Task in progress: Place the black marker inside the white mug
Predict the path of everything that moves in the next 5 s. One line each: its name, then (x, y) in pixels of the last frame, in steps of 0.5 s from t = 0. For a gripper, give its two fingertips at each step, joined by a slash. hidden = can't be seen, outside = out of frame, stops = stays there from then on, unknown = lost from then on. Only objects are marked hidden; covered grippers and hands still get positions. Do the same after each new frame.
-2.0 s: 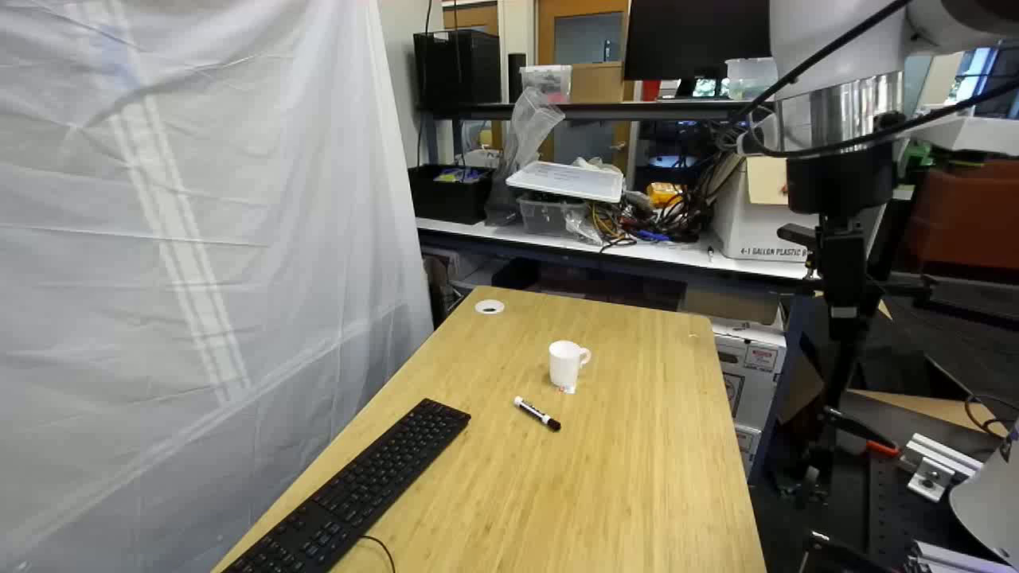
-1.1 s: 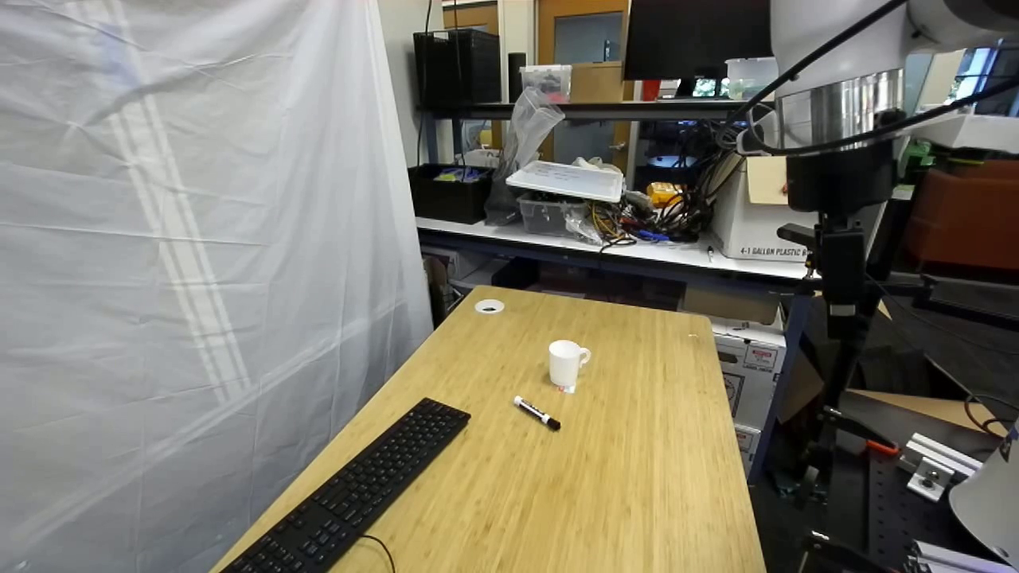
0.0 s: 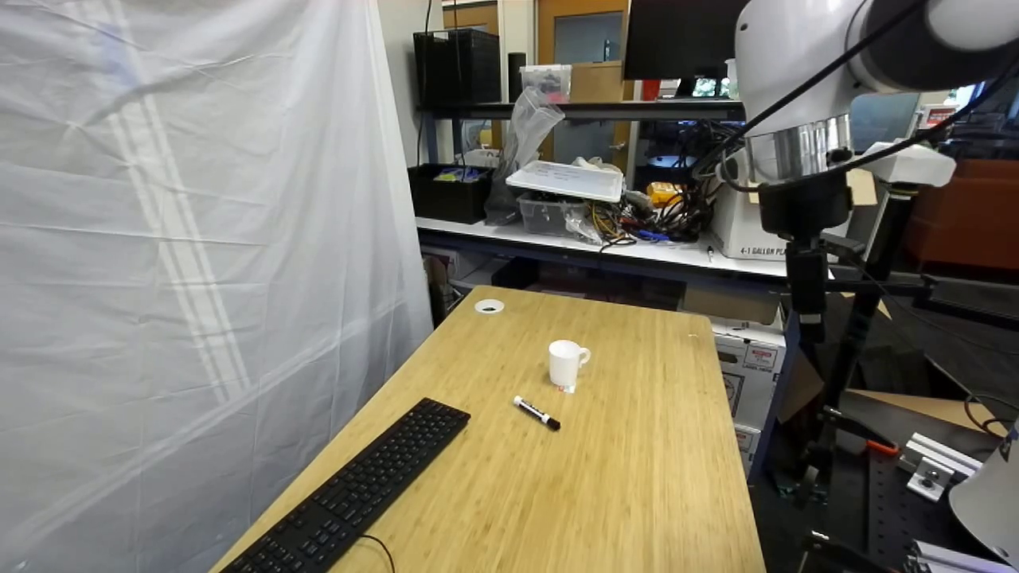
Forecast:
gripper: (807, 307)/(809, 338) (655, 275)/(635, 296) (555, 294)/(522, 311) (538, 324)/(502, 342) (556, 340)/(518, 359) (563, 349)/(525, 368) (564, 352)/(527, 371) (572, 379)/(540, 403) (566, 397)/(539, 424) (573, 399)/(546, 426) (568, 380)/(541, 405)

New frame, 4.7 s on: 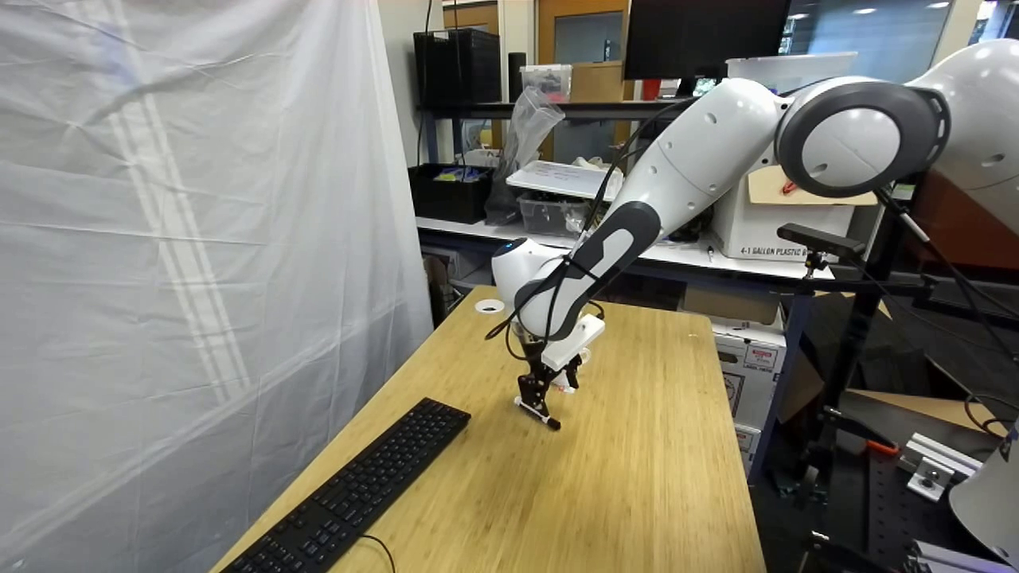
black and white marker: (537, 414) (537, 414) (537, 414) (537, 414) (537, 414) (537, 414) (535, 416) (534, 417) (540, 405) (551, 389) (563, 372)
gripper: (572, 387)/(546, 413) (563, 384)/(537, 410) (559, 394)/(532, 419) (552, 398)/(525, 423) (548, 404)/(522, 428) (550, 402)/(526, 425) (544, 411)/(529, 425) (535, 419)/(531, 424) (542, 407)/(537, 411) (554, 390)/(548, 395) (567, 373)/(560, 377)

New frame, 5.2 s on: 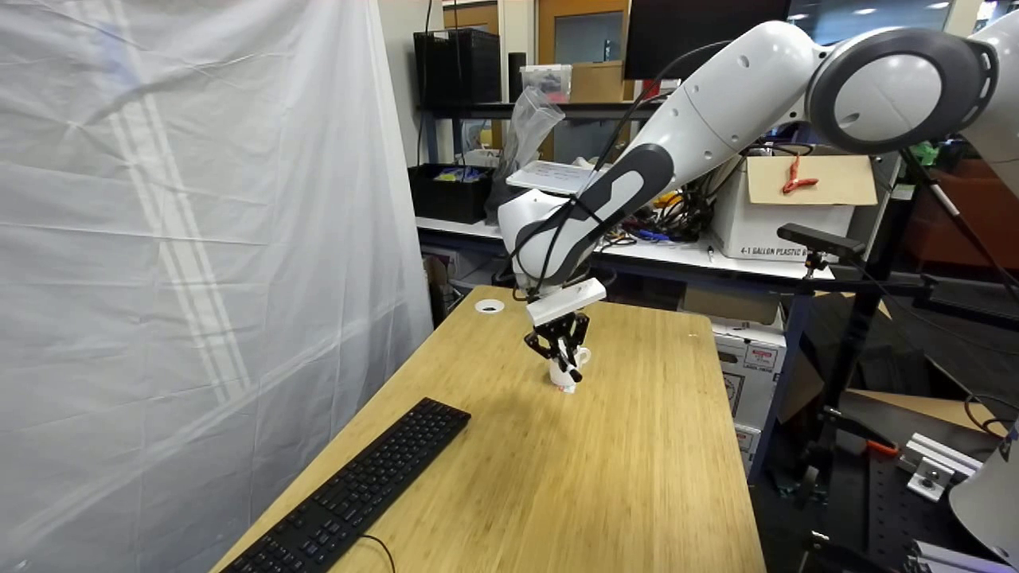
black and white marker: (567, 364) (566, 342) (557, 326) (570, 328) (580, 329) (585, 319) (580, 316) (574, 315) stops
gripper: (572, 365)/(564, 369) (576, 339)/(569, 342) (559, 324)/(551, 326) (575, 326)/(568, 328) (586, 329)/(578, 331) (592, 315)/(584, 317) (585, 316)/(578, 318) (579, 313)/(572, 315) stops

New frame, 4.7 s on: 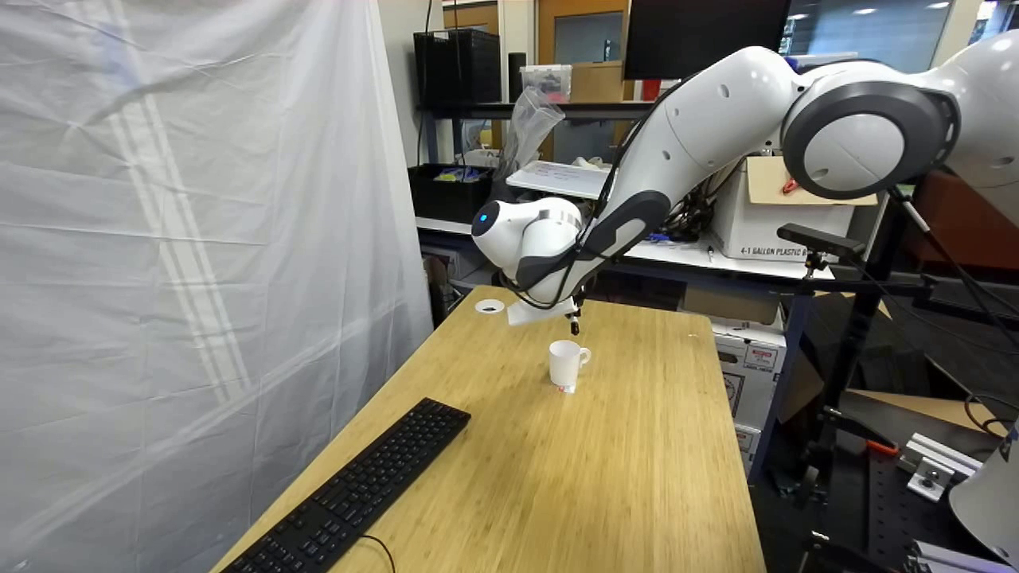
gripper: (577, 312)/(570, 314) (577, 312)/(570, 314) (577, 313)/(570, 314) (575, 320)/(568, 322) (573, 314)/(567, 317) (575, 318)/(569, 321) (568, 321)/(562, 324) (568, 327)/(562, 330) (565, 328)/(559, 331) (566, 325)/(550, 332) (568, 319)/(538, 332)

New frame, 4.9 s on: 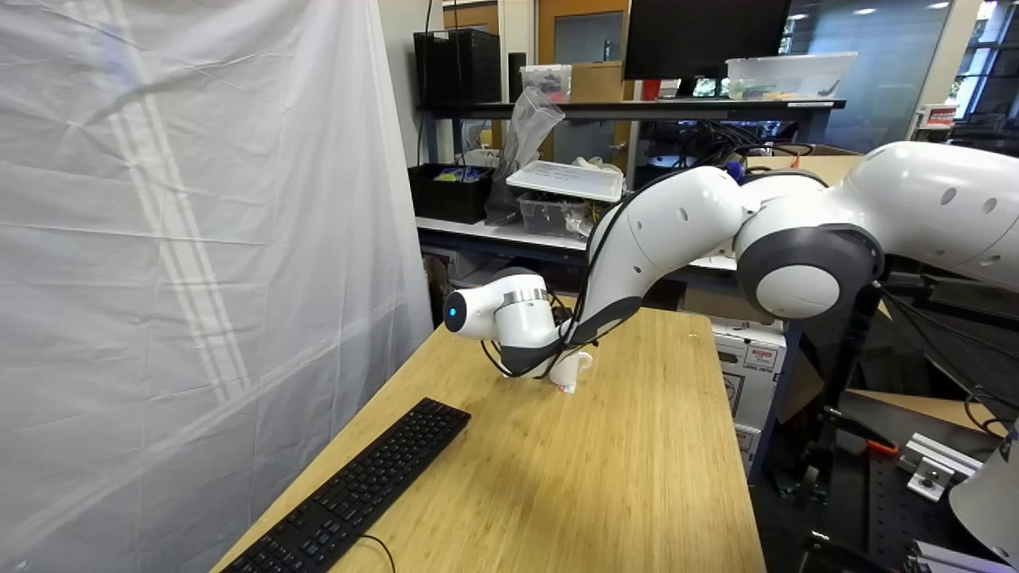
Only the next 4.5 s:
gripper: (569, 320)/(540, 333) (536, 301)/(503, 316) (524, 299)/(492, 317) (545, 306)/(518, 328) (577, 332)/(561, 358) (616, 332)/(611, 357) (625, 326)/(615, 353) stops

